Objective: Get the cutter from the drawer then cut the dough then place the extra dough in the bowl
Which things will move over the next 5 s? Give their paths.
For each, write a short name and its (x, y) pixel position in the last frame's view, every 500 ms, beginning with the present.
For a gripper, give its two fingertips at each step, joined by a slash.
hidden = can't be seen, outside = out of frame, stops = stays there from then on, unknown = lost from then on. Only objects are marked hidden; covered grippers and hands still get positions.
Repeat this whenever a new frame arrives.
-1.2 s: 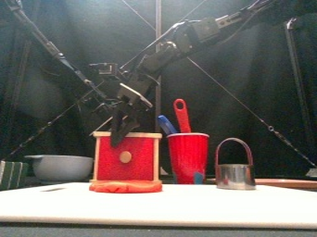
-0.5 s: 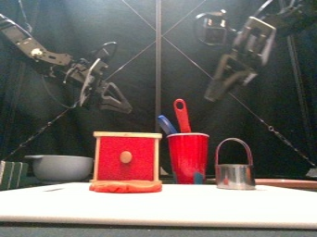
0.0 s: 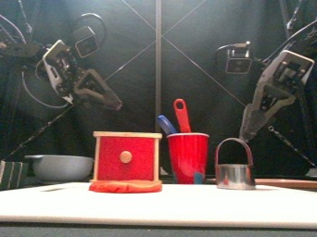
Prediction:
round metal cutter with handle: (235, 167) (237, 167) (189, 138) (132, 135) (126, 152) (126, 156) stops
left gripper: (121, 104)/(119, 109) (120, 117)/(117, 121) (111, 125)/(108, 128) (99, 127)/(97, 130) (97, 128)/(95, 131) (97, 127)/(95, 131) (95, 120)/(95, 126) (88, 104)/(97, 118) (94, 116)/(105, 131) (107, 125)/(116, 139) (114, 138)/(119, 145)
right gripper: (243, 140)/(241, 143) (240, 151)/(238, 152) (194, 122)/(192, 124) (141, 117)/(139, 120) (135, 132)/(133, 134) (136, 136)/(134, 138) (146, 123)/(144, 130) (173, 92)/(171, 108) (156, 121)/(158, 135) (146, 126)/(151, 139) (138, 130)/(144, 140)

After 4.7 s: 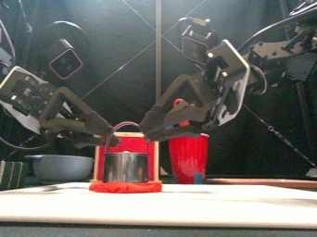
round metal cutter with handle: (126, 156) (126, 156) (126, 158) (126, 159) (125, 162) stops
left gripper: (112, 130)/(119, 143) (115, 142)/(119, 147) (116, 146)/(120, 150) (116, 151)/(120, 153) (116, 155)/(119, 157) (118, 156)/(120, 158) (118, 157)/(120, 159) (118, 156)/(121, 158) (109, 151)/(115, 157) (103, 151)/(105, 153) (101, 175)/(103, 176)
right gripper: (141, 128)/(147, 140) (136, 132)/(142, 141) (136, 142)/(140, 147) (136, 152)/(139, 154) (133, 156)/(136, 158) (132, 158)/(135, 159) (132, 158)/(135, 160) (133, 158)/(136, 160) (130, 155)/(136, 159) (124, 151)/(131, 158) (123, 150)/(130, 158)

